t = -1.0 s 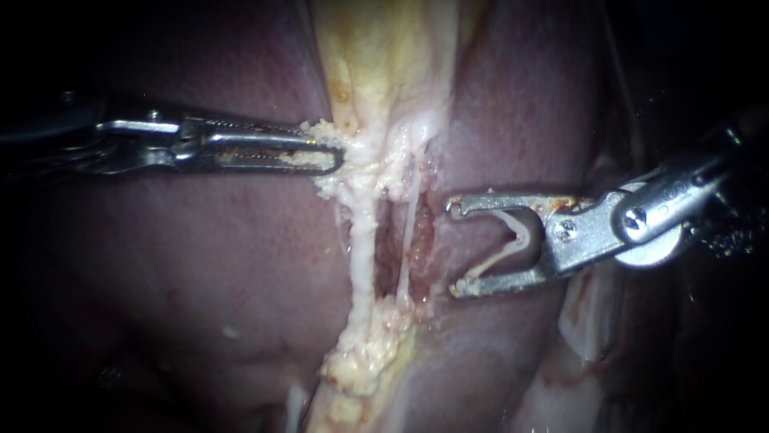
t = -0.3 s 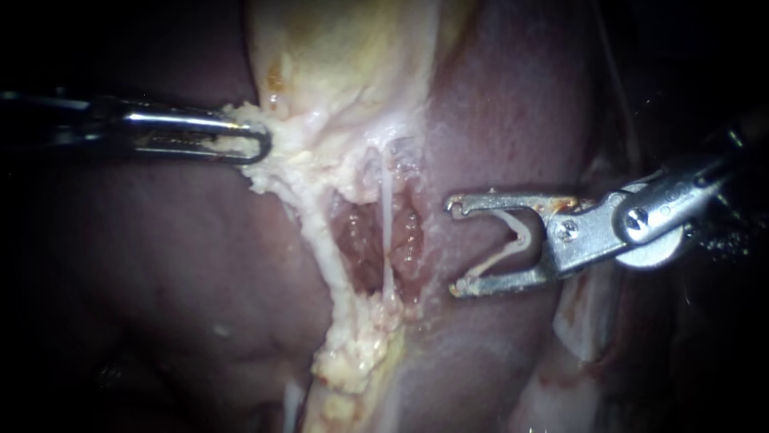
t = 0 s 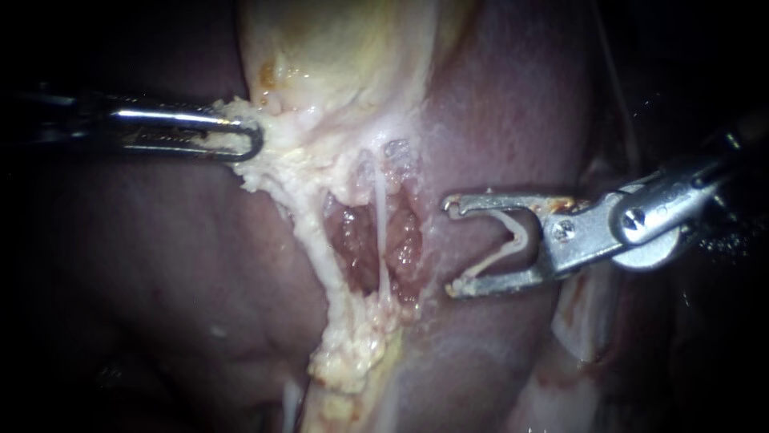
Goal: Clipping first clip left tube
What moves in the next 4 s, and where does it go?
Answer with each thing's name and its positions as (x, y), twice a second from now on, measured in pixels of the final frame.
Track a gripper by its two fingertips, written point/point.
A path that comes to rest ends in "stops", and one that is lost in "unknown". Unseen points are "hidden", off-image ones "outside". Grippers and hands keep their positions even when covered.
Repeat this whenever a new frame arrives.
white surgical clip: (495, 243) (427, 277) (384, 285) (358, 295) (336, 309) (329, 323) (327, 353) (321, 351) (317, 344)
thick white tube: (321, 250) (323, 254) (323, 254) (316, 257) (314, 259) (312, 266) (307, 283) stops
thin pale tube: (382, 223) (384, 225) (386, 225) (384, 225) (383, 226) (382, 229) (378, 239) stops
left gripper: (262, 143)/(258, 136) (270, 146)/(267, 138) (274, 147)/(270, 140) stops
right gripper: (445, 207)/(448, 291) (381, 244)/(380, 324) (345, 256)/(342, 331) (321, 265)/(316, 340) (291, 278)/(294, 353) (280, 297)/(284, 367) (278, 330)/(283, 399) (275, 340)/(278, 379) (273, 342)/(275, 360)

